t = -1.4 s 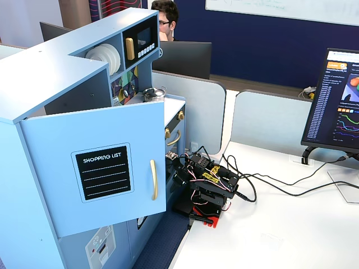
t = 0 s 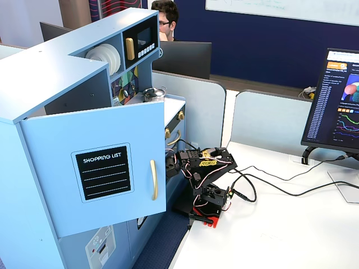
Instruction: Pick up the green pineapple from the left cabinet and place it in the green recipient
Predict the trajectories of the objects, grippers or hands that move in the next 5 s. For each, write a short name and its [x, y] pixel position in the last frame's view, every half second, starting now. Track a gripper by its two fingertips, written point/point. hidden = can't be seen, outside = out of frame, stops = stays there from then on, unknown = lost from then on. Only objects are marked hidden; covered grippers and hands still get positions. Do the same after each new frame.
green toy pineapple: hidden hidden hidden hidden hidden hidden hidden hidden hidden [125, 99] [117, 106]
black robot gripper: [138, 174]/[140, 170] [131, 177]/[133, 169] [123, 180]/[127, 169] [116, 182]/[121, 170] [112, 181]/[116, 171] [109, 180]/[111, 173] [110, 177]/[112, 169] [120, 158]/[123, 151] [131, 130]/[134, 124] [125, 108]/[129, 103] [115, 112]/[119, 106]

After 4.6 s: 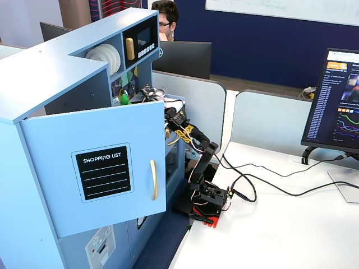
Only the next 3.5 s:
green toy pineapple: [125, 99] [116, 108] hidden hidden hidden hidden hidden hidden
black robot gripper: [122, 105]/[126, 100] [113, 114]/[117, 108] [111, 118]/[119, 108] [127, 131]/[133, 122] [143, 143]/[146, 137] [150, 172]/[151, 169] [154, 184]/[155, 181] [154, 183]/[155, 180]

